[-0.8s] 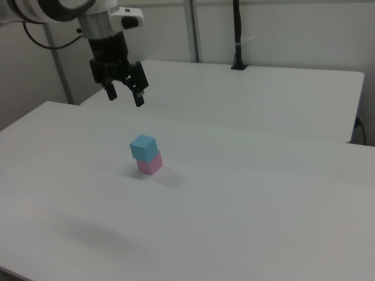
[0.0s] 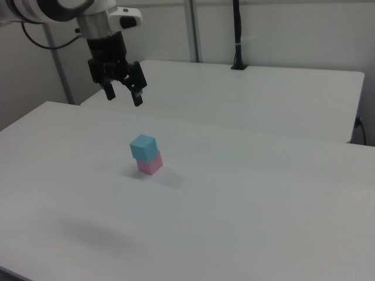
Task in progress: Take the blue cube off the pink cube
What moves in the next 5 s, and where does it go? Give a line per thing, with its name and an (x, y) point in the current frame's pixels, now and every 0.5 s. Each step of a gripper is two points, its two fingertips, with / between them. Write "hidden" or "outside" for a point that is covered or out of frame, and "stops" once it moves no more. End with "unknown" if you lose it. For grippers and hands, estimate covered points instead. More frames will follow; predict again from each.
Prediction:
blue cube: (144, 148) (144, 148) (144, 148) (144, 148) (144, 148) (144, 149) (144, 148) (144, 148) (145, 148) (147, 153) (151, 169)
gripper: (138, 104)/(113, 99) (139, 108)/(112, 104) (144, 129)/(116, 123) (146, 136)/(123, 128) (145, 141)/(125, 134) (146, 146)/(126, 140) (147, 146)/(128, 140) (151, 144)/(132, 139) (151, 147)/(133, 142) (150, 144)/(138, 141) (160, 145)/(146, 142)

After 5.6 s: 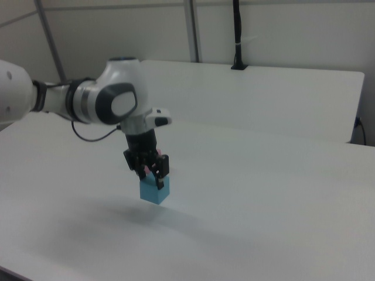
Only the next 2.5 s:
blue cube: (155, 188) (156, 192) (158, 195) (160, 199) stops
gripper: (160, 187)/(145, 183) (165, 196)/(151, 192) (169, 192)/(146, 185) (153, 152)/(130, 146) (139, 118)/(118, 110) (142, 114)/(118, 107)

